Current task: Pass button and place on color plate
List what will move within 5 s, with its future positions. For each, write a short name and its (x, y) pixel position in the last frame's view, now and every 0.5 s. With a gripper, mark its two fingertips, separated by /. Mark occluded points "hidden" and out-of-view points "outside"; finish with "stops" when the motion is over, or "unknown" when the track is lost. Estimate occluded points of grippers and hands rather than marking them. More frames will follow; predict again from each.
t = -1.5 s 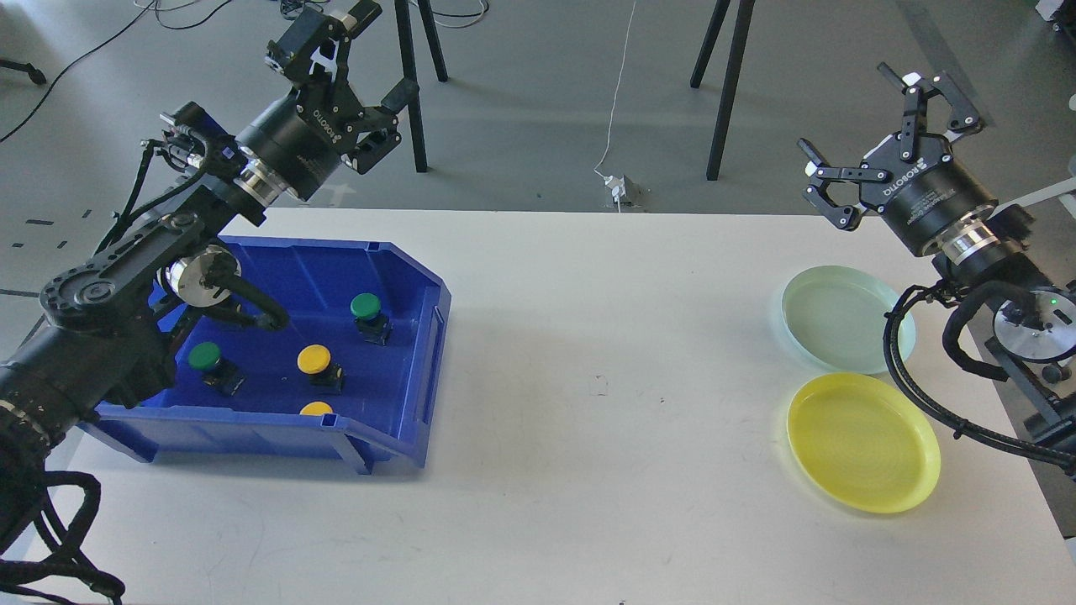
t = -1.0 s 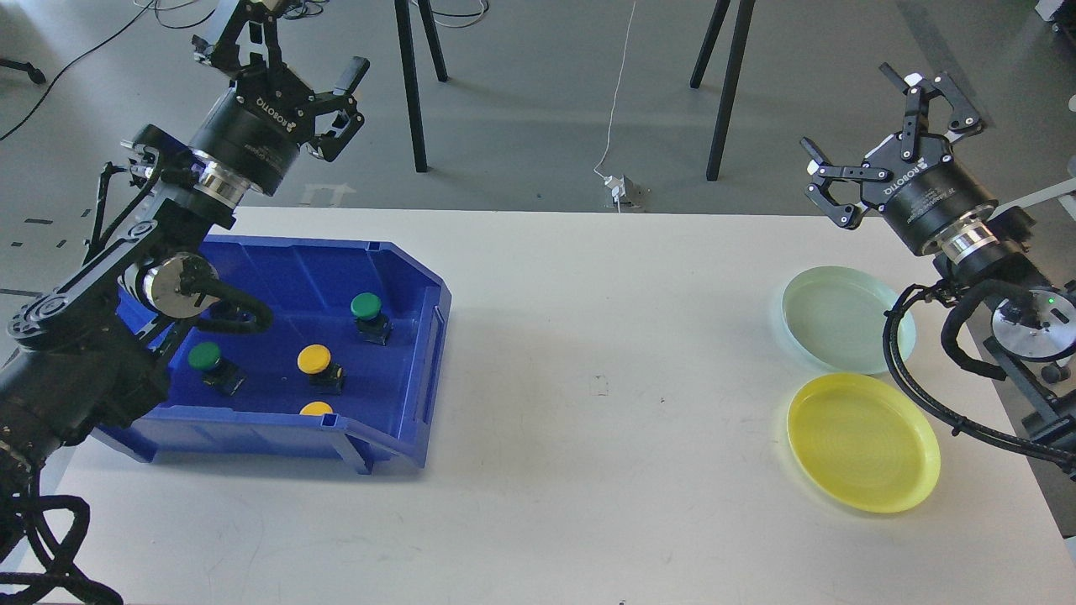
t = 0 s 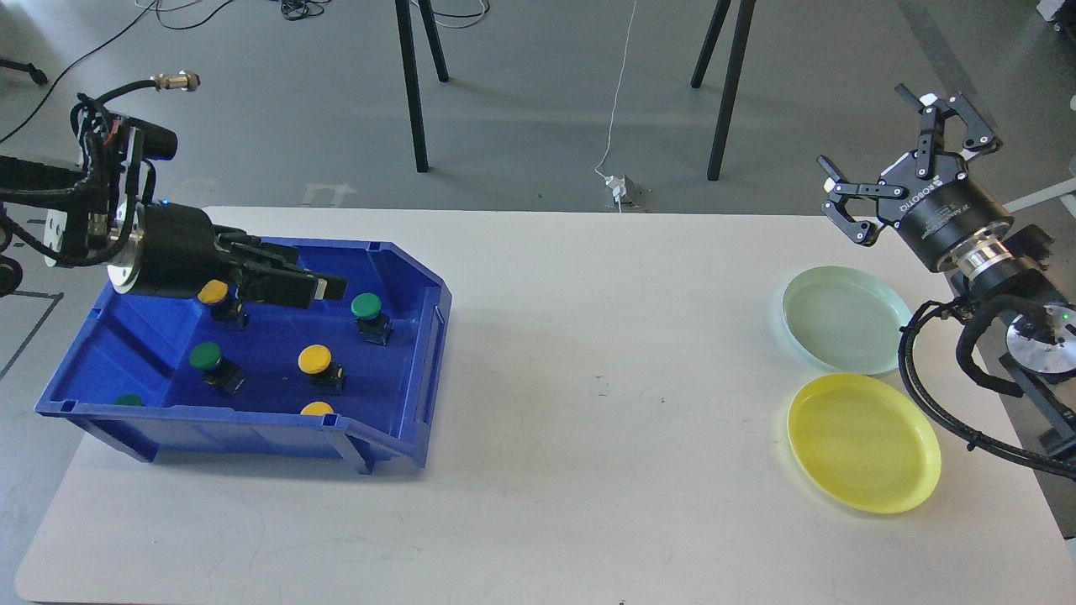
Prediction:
yellow push button: (319, 366) (319, 366) (319, 366) (319, 366) (319, 366) (320, 366) (324, 361) (354, 263) (535, 216) (628, 210) (631, 211)
robot's left gripper: (333, 284)/(286, 259) (322, 332)/(274, 306) (323, 361)/(275, 337) (335, 365)/(288, 342) (335, 374)/(291, 354) (336, 368)/(309, 356) (321, 363)/(319, 362) (309, 257)/(306, 256) (579, 195)/(577, 197) (617, 206)/(616, 209) (619, 205)/(618, 208)
robot's right gripper: (898, 85)/(824, 151) (905, 101)/(833, 165) (910, 107)/(839, 171) (910, 115)/(839, 178) (911, 119)/(840, 182) (913, 126)/(842, 188) (913, 128)/(842, 190) (916, 133)/(844, 193) (889, 133)/(814, 200) (783, 189)/(719, 265) (692, 181)/(647, 263)

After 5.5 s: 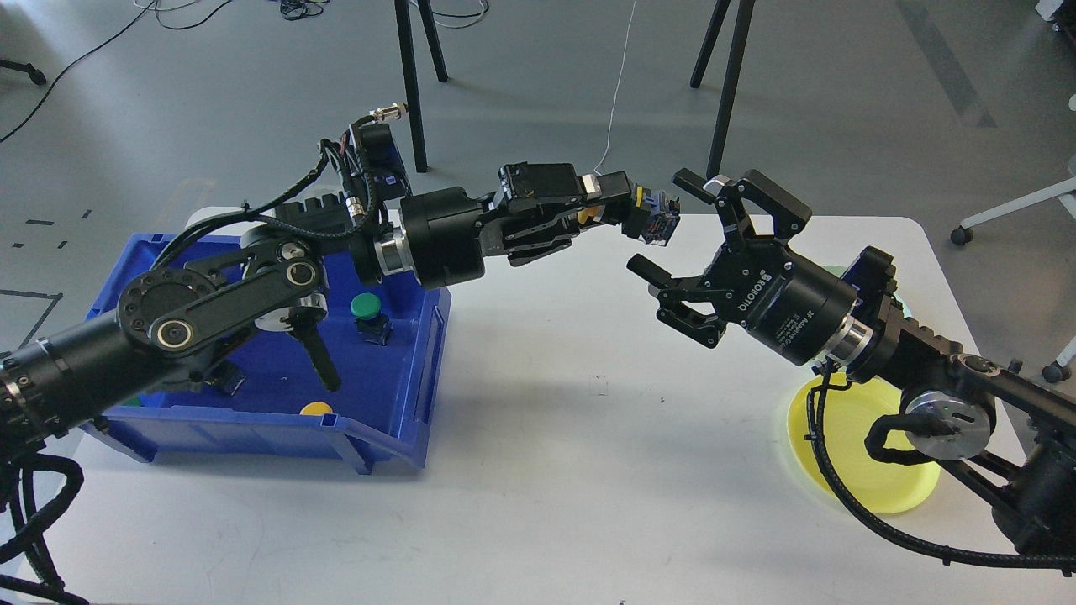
yellow push button: (634, 212) (634, 212) (634, 213) (652, 230) (730, 306) (808, 382) (852, 427) stops
robot's left gripper: (619, 205)/(618, 208) (620, 205)/(619, 208) (620, 204)/(618, 209) (613, 161)/(603, 215) (611, 160)/(602, 215) (611, 159)/(602, 214) (563, 119)/(558, 177) (296, 237)/(249, 226) (227, 332)/(170, 315) (224, 357)/(167, 342) (221, 370)/(187, 361)
robot's right gripper: (668, 179)/(630, 251) (666, 175)/(630, 237) (635, 208)/(635, 208) (653, 215)/(653, 216) (854, 292)/(853, 292) (866, 415)/(856, 420) (903, 388)/(831, 420) (875, 127)/(795, 188) (873, 107)/(796, 173) (876, 109)/(799, 175) (877, 118)/(801, 183)

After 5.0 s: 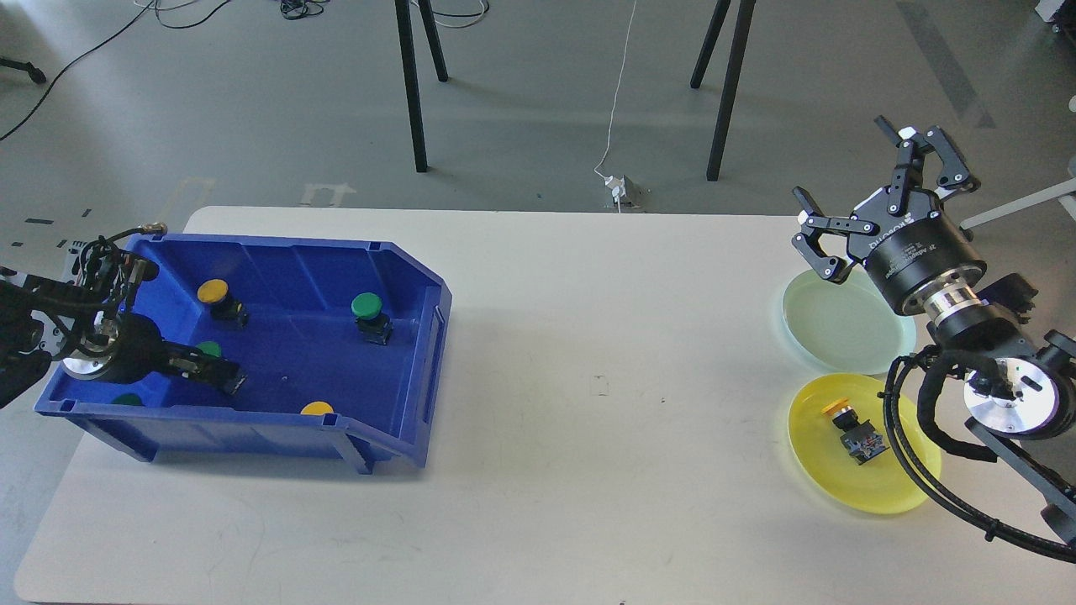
green push button: (215, 366) (232, 363) (322, 221) (475, 193) (604, 204) (614, 205) (614, 203) (612, 201) (629, 202) (787, 215) (877, 293)
robot's left gripper: (222, 370)/(187, 361) (212, 361)/(208, 360) (305, 214)/(301, 214) (560, 206)/(559, 209) (586, 211)/(585, 215) (587, 211)/(586, 215) (587, 209)/(586, 213) (586, 208)/(585, 212) (585, 194)/(572, 230) stops
robot's right gripper: (877, 118)/(801, 182) (878, 126)/(802, 190) (889, 131)/(813, 195) (834, 168)/(777, 237) (730, 171)/(672, 243) (648, 172)/(604, 243) (636, 169)/(604, 219) (622, 173)/(607, 197) (615, 181)/(612, 186) (759, 181)/(757, 182) (888, 297)/(886, 298)

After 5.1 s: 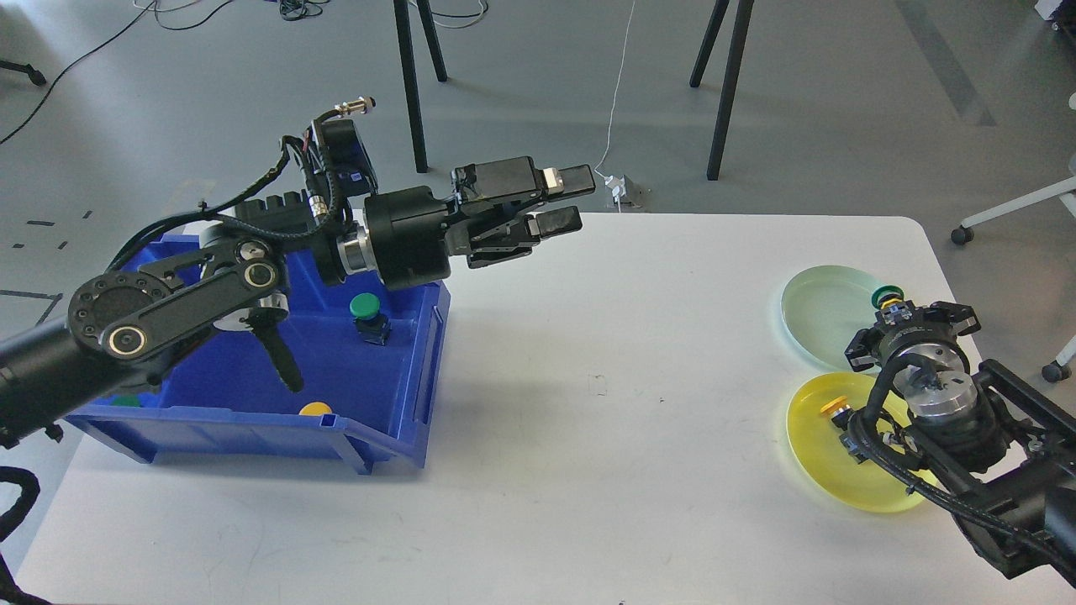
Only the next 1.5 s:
yellow push button: (852, 429) (858, 435) (865, 445) (866, 449)
green push button: (894, 313) (868, 337) (846, 333) (837, 331)
robot's left gripper: (584, 188)/(572, 226) (584, 188)/(571, 226) (563, 166)/(556, 212) (302, 93)/(341, 159)
robot's right gripper: (897, 305)/(891, 307) (888, 319)/(828, 347) (857, 206)/(794, 257) (832, 52)/(751, 131)

